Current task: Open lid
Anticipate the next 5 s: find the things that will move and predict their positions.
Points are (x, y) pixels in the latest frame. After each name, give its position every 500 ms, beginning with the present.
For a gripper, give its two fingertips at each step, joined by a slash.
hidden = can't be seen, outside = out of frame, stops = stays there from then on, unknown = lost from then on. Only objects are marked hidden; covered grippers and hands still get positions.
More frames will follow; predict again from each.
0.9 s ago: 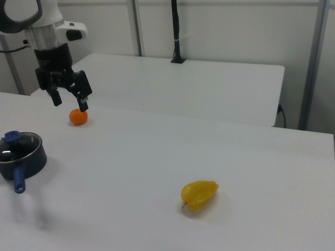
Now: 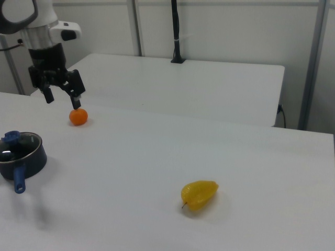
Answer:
glass lid with blue knob: (16, 146) (16, 146) (16, 146) (16, 146) (16, 146) (16, 146) (43, 140) (72, 134) (95, 152) (107, 169) (109, 176)
black robot gripper: (50, 102)/(76, 108) (16, 105)/(44, 108) (3, 114)/(29, 115) (3, 127)/(25, 126) (4, 139)/(21, 138) (5, 140)/(19, 139) (33, 133)/(47, 133) (62, 126)/(76, 128) (87, 143)/(99, 145) (99, 160)/(112, 163) (101, 168)/(114, 170)

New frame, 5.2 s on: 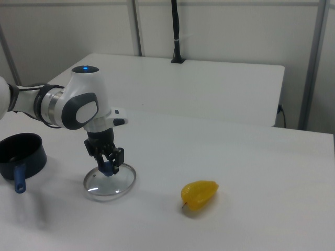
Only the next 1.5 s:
black robot gripper: (102, 170)/(115, 173) (99, 171)/(115, 175) (87, 154)/(107, 160) (73, 132)/(97, 138)

